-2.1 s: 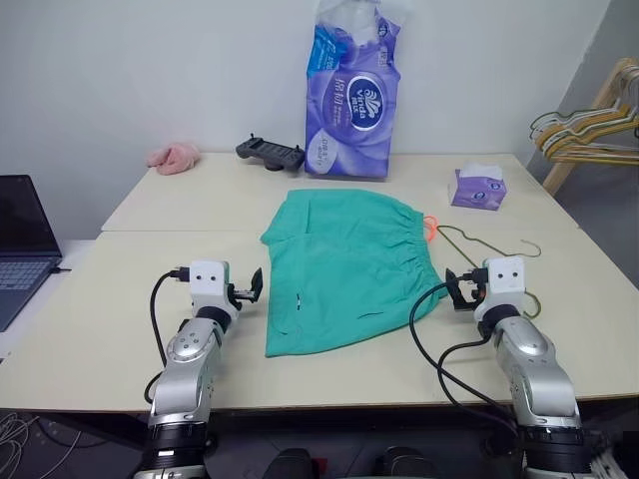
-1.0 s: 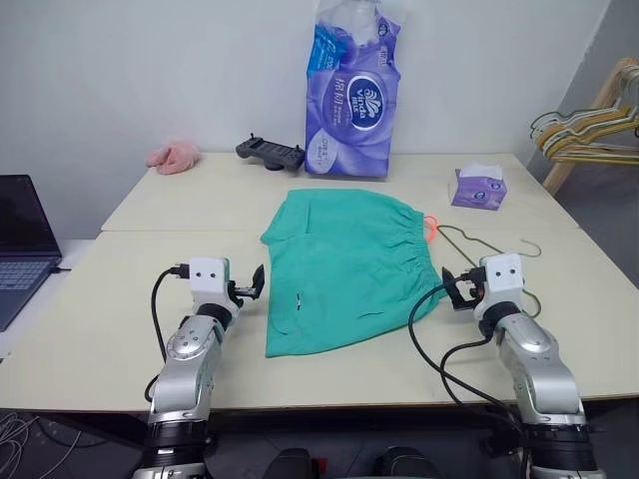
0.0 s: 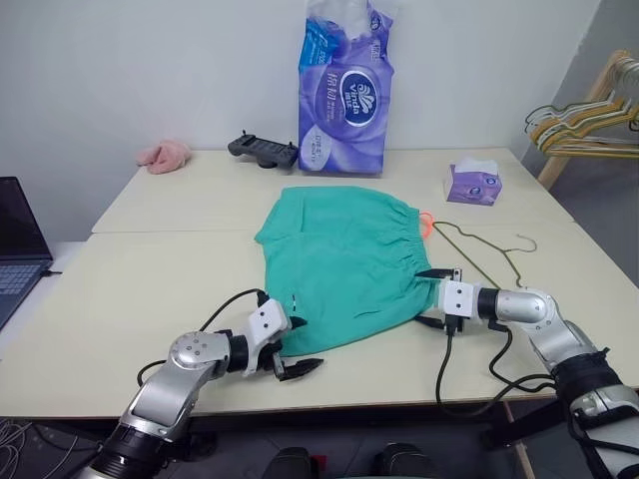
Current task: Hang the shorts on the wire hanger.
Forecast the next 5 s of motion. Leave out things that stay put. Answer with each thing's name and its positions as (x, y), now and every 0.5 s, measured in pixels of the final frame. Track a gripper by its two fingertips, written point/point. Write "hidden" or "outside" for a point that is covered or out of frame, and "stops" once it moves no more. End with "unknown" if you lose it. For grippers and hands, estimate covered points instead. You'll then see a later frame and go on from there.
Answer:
teal shorts: (340, 266) (340, 266) (339, 263) (349, 317) (330, 150) (315, 150) (316, 274) (319, 298) (323, 313) (325, 323) (324, 327)
olive green wire hanger: (492, 261) (491, 261) (491, 261) (492, 262) (494, 248) (480, 248) (498, 263) (494, 262) (492, 259) (495, 257) (500, 258)
left gripper: (307, 322)/(324, 360) (309, 315)/(321, 355) (310, 333)/(313, 337) (285, 404)/(290, 410) (266, 110)/(269, 114) (242, 191)/(244, 195) (244, 353)/(247, 356) (247, 393)/(250, 397) (246, 414)/(248, 418) (240, 411)/(238, 427) (247, 375)/(240, 412)
right gripper: (413, 317)/(414, 274) (415, 310)/(415, 269) (419, 293)/(419, 288) (440, 372)/(440, 367) (383, 124)/(384, 120) (375, 197)/(375, 193) (378, 315)/(378, 310) (394, 351)/(394, 346) (402, 376)/(402, 372) (409, 395)/(411, 391) (413, 380)/(418, 375)

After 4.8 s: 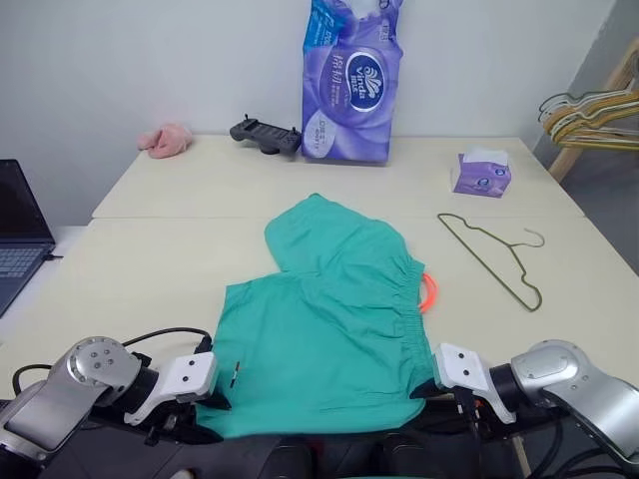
teal shorts: (323, 327) (326, 327) (321, 327) (318, 327) (318, 327) (318, 327) (318, 327) (313, 333) (310, 336) stops
olive green wire hanger: (498, 257) (502, 258) (491, 252) (481, 247) (483, 248) (487, 250) (489, 248) (502, 219) (473, 207) (447, 186) (467, 182)
left gripper: (232, 407)/(224, 439) (270, 326)/(264, 371) (359, 291)/(368, 331) (416, 265)/(434, 301) (421, 259)/(441, 295) (421, 262)/(440, 298) (420, 258)/(439, 294) (399, 221)/(419, 253) (382, 213)/(399, 243) (375, 215)/(391, 244) (387, 218)/(399, 248)
right gripper: (408, 397)/(413, 392) (420, 354)/(425, 349) (474, 304)/(478, 299) (505, 277)/(509, 273) (497, 284)/(500, 280) (499, 283)/(502, 279) (504, 280)/(507, 276) (544, 236)/(546, 232) (529, 205)/(531, 201) (504, 181)/(506, 177) (525, 183)/(527, 179)

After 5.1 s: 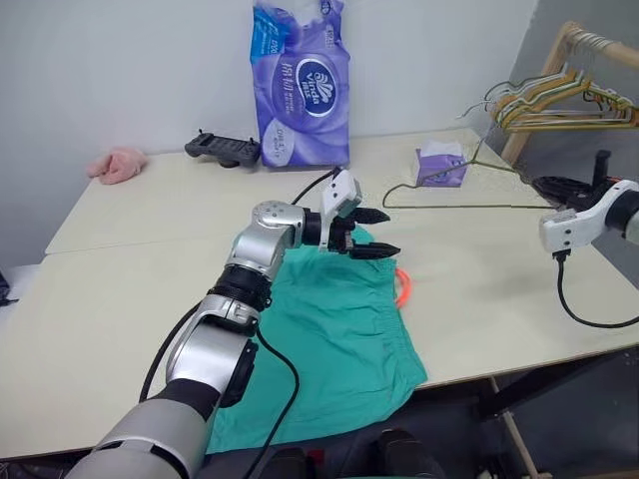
olive green wire hanger: (473, 183) (465, 209) (445, 208) (424, 208) (414, 201) (412, 197) (413, 200) (420, 209) stops
left gripper: (390, 219)/(401, 249) (372, 183)/(387, 212) (366, 207)/(378, 232) (362, 232)/(371, 253) (362, 240)/(365, 249) (363, 241)/(364, 244) (356, 230)/(357, 234) (363, 218)/(363, 222) (366, 214)/(366, 218) (364, 212)/(364, 220) (364, 202)/(363, 225)
right gripper: (531, 185)/(533, 181) (521, 208)/(523, 204) (498, 195)/(500, 191) (473, 182)/(475, 178) (468, 184)/(470, 180) (468, 196)/(468, 184) (473, 221)/(480, 172) (465, 227)/(478, 179) (465, 229)/(482, 190) (468, 217)/(473, 209) (467, 217)/(470, 212)

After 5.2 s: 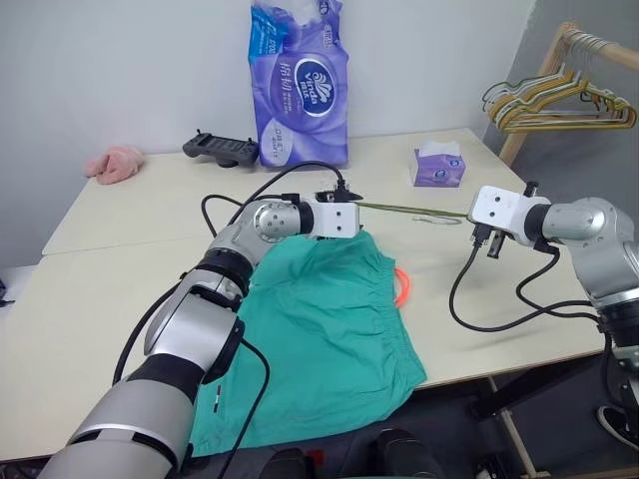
teal shorts: (307, 337) (314, 335) (320, 334) stops
olive green wire hanger: (418, 212) (399, 242) (378, 276) (364, 302) (355, 327) (354, 332) (357, 326) (360, 324) (357, 330) (356, 333) (355, 337)
left gripper: (363, 198)/(362, 228) (350, 212)/(359, 249) (329, 232)/(351, 264) (305, 256)/(338, 281) (284, 284)/(324, 303) (282, 291)/(322, 307) (291, 285)/(328, 302) (297, 288)/(333, 305) (292, 293)/(330, 310) (287, 294)/(327, 310) (283, 296)/(325, 312)
right gripper: (466, 218)/(468, 214) (446, 250)/(448, 246) (424, 284)/(426, 280) (413, 304)/(417, 300) (405, 318)/(409, 314) (404, 319)/(408, 315) (408, 312)/(412, 308) (411, 312)/(415, 308) (409, 318)/(413, 314) stops

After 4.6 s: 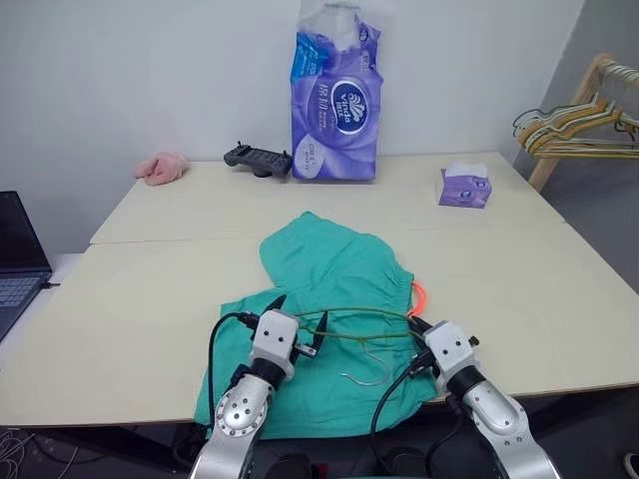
olive green wire hanger: (356, 333) (354, 338) (357, 328) (363, 309) (371, 280) (401, 227) (430, 199) (444, 214) (465, 231) (493, 287) (507, 329)
left gripper: (287, 294)/(326, 310) (282, 296)/(324, 312) (289, 287)/(329, 304) (299, 269)/(336, 287) (308, 243)/(345, 261) (308, 195)/(342, 222) (299, 162)/(328, 198) (284, 190)/(315, 216) (288, 229)/(323, 245) (321, 253)/(348, 285) (325, 276)/(350, 312)
right gripper: (408, 320)/(412, 316) (409, 320)/(413, 316) (411, 315)/(415, 311) (416, 299)/(420, 295) (425, 274)/(428, 270) (459, 227)/(462, 223) (492, 202)/(494, 198) (486, 241)/(489, 237) (484, 293)/(488, 289) (521, 358)/(524, 353) (540, 411)/(542, 406)

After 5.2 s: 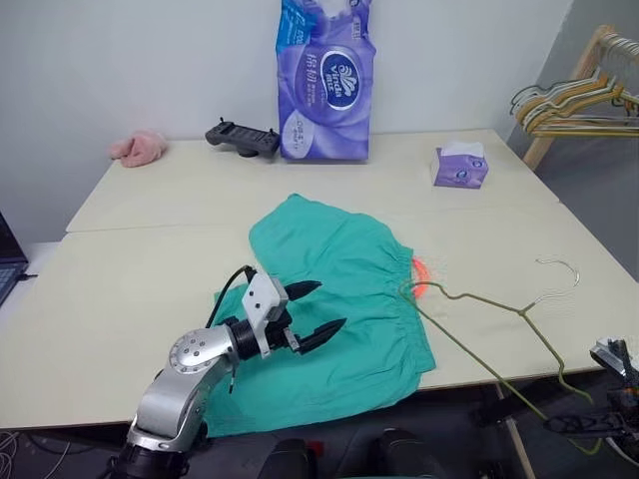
teal shorts: (316, 325) (318, 322) (319, 319) (319, 317) (319, 317) (319, 316) (317, 317) (313, 317) (311, 317) (307, 316) (309, 294)
olive green wire hanger: (507, 341) (502, 337) (497, 334) (496, 336) (496, 338) (496, 340) (477, 322) (437, 277) (425, 271) (410, 262) (425, 221)
left gripper: (321, 283)/(346, 318) (318, 284)/(344, 318) (315, 284)/(342, 318) (313, 283)/(340, 318) (313, 281)/(339, 316) (312, 278)/(338, 314) (312, 277)/(338, 313) (312, 276)/(338, 312) (310, 272)/(337, 308) (309, 271)/(335, 307) (291, 236)/(318, 270)
right gripper: (543, 426)/(545, 421) (540, 419)/(542, 414) (536, 412)/(538, 407) (536, 413)/(538, 408) (533, 415)/(535, 410) (531, 416)/(533, 411) (508, 394)/(510, 390) (461, 340)/(463, 336) (450, 333)/(452, 329) (436, 321)/(438, 317) (447, 279)/(449, 275)

